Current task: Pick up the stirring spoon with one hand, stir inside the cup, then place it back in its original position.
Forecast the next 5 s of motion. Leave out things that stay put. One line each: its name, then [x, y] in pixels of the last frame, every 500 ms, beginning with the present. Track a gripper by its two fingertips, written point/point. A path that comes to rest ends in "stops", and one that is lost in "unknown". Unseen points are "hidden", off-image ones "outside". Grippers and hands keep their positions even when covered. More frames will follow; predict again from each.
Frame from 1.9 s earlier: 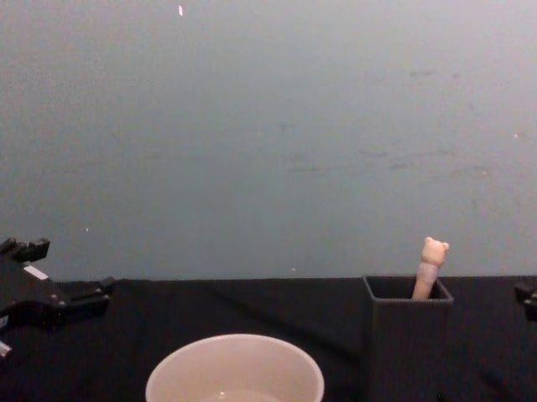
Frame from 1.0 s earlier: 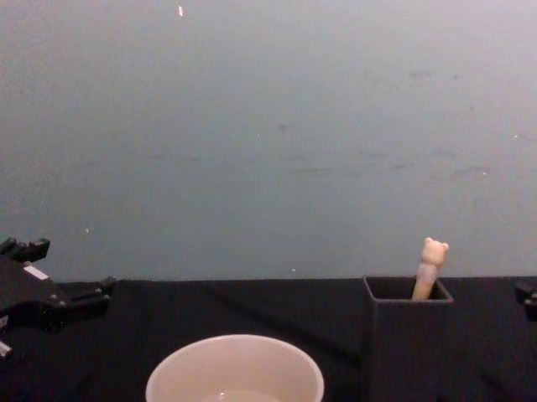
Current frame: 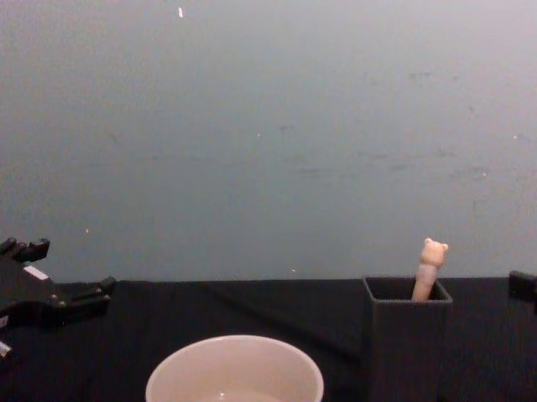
spoon with bear-shaped handle: [414, 322] [414, 322] [414, 322] [414, 322] [414, 322] [414, 322] [415, 322] [415, 318] [418, 287] [422, 210] [404, 186]
robot's right gripper: [514, 283]/outside [452, 267]/[495, 243] [417, 269]/[461, 250] [406, 269]/[450, 251] [407, 268]/[451, 251] [413, 265]/[443, 253] [426, 261]/[436, 257] [426, 262]/[436, 258] [438, 224]/[447, 222] [460, 141]/[469, 142] [440, 91]/[449, 94]

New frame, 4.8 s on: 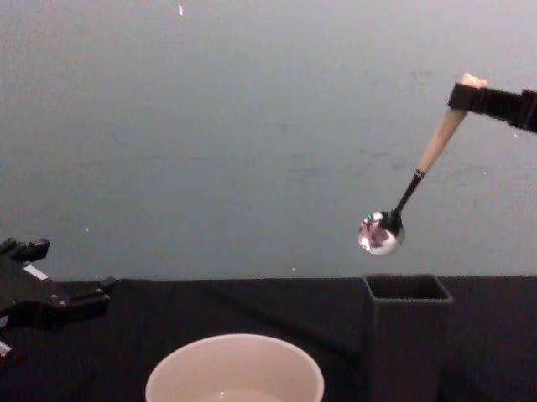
spoon with bear-shaped handle: [425, 164] [374, 219] [323, 275] [273, 330] [232, 355] [237, 332] [284, 324] [281, 345] [228, 343] [244, 309] [293, 317]
robot's right gripper: [458, 95]/[466, 98] [392, 116]/[401, 119] [322, 193]/[331, 192] [282, 256]/[292, 250] [237, 282]/[249, 275] [240, 262]/[251, 257] [288, 255]/[299, 251] [287, 269]/[297, 263] [232, 267]/[243, 262] [249, 237]/[260, 233] [298, 242]/[308, 237]

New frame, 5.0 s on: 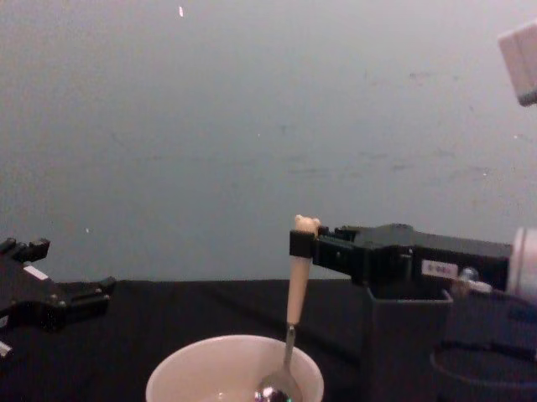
spoon with bear-shaped handle: [293, 317] [247, 352] [227, 333] [263, 311] [275, 341] [235, 356] [229, 332] [264, 322] [261, 323] [292, 280] [371, 208]
robot's right gripper: [298, 242]/[308, 237] [255, 281]/[266, 274] [223, 266]/[235, 261] [271, 233]/[282, 230] [292, 259]/[301, 254] [232, 284]/[243, 277] [231, 255]/[243, 250] [273, 255]/[284, 250] [268, 249]/[279, 245] [300, 205]/[311, 205] [402, 127]/[411, 131]

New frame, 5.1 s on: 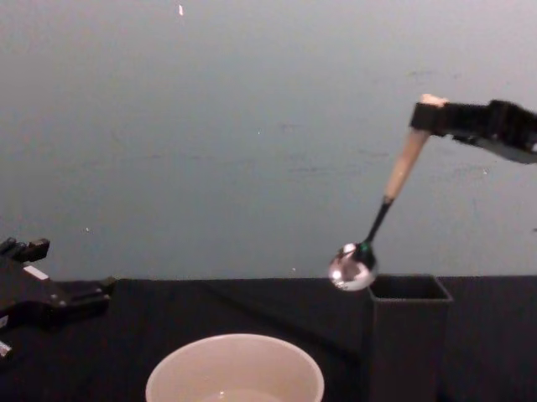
spoon with bear-shaped handle: [389, 193] [419, 214] [438, 242] [422, 293] [413, 320] [412, 325] [412, 324] [413, 321] [419, 320] [416, 322] [410, 321]
robot's right gripper: [422, 117]/[430, 122] [485, 111]/[493, 114] [460, 171]/[468, 172] [433, 231]/[442, 229] [424, 261]/[433, 259] [424, 268]/[433, 266] [424, 269]/[433, 266] [417, 271]/[435, 267] [407, 272]/[445, 264] [407, 246]/[449, 235] [430, 209]/[478, 201]

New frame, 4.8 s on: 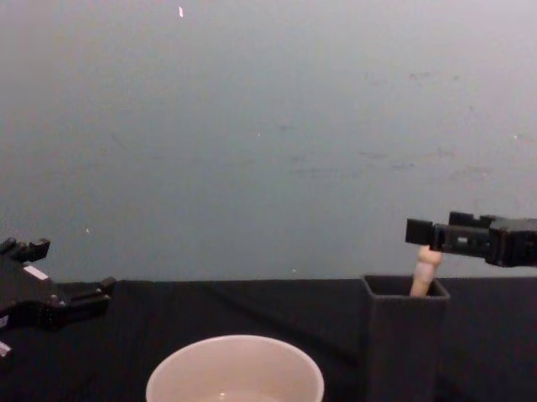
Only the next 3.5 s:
robot's right gripper: [412, 231]/[454, 221] [473, 209]/[534, 201] [486, 304]/outside [486, 314]/outside stops

